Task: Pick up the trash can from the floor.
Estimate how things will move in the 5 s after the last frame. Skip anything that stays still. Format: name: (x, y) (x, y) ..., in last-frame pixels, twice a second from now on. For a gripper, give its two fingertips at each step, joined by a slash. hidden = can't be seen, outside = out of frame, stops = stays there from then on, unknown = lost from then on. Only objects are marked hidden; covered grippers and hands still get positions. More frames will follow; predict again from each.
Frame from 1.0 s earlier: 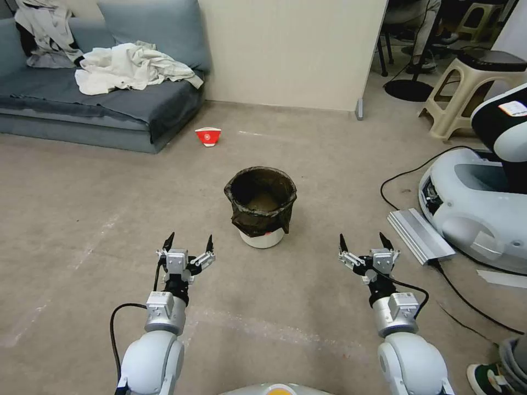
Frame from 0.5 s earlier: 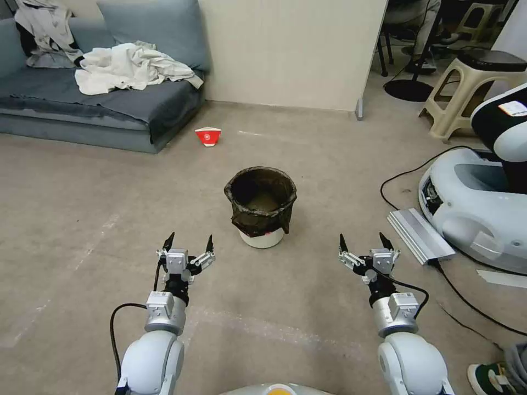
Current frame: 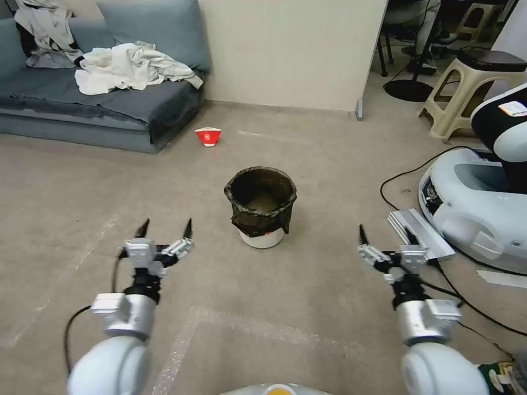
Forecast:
trash can with black liner: (261, 207) (261, 208) (261, 210) (260, 223) (261, 237) (260, 252) (261, 261) stops
robot's left gripper: (148, 218)/(190, 217) (142, 218)/(185, 216) (139, 221)/(182, 218) (139, 221)/(182, 217) (139, 221)/(181, 217) (138, 220)/(181, 217) (141, 220)/(183, 216) (173, 226)/(210, 224) (210, 245)/(245, 246) (215, 247)/(249, 248) (209, 244)/(242, 245)
robot's right gripper: (409, 223)/(364, 221) (428, 215)/(379, 211) (421, 215)/(375, 212) (420, 216)/(374, 213) (419, 217)/(373, 214) (417, 218)/(372, 215) (416, 217)/(370, 215) (413, 220)/(368, 217) stops

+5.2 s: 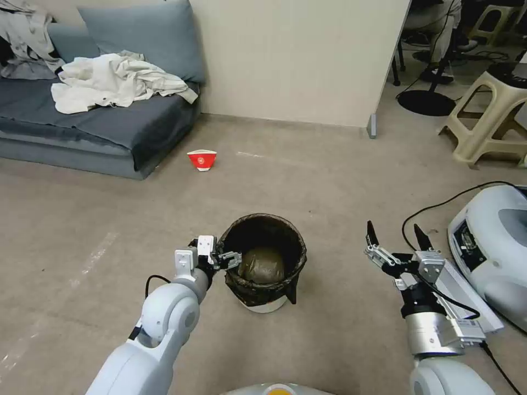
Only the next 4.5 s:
trash can with black liner: (261, 262) (261, 262) (261, 262) (260, 262) (260, 263) (259, 264) (256, 264) (252, 260) (246, 253) (237, 249)
robot's left gripper: (209, 246)/(242, 247) (210, 249)/(242, 250) (212, 253)/(243, 255) (217, 256)/(240, 256) (221, 259)/(234, 258) (222, 260)/(224, 260) (218, 255)/(220, 255) (215, 247)/(215, 247) (207, 240)/(207, 240) (198, 238)/(199, 237)

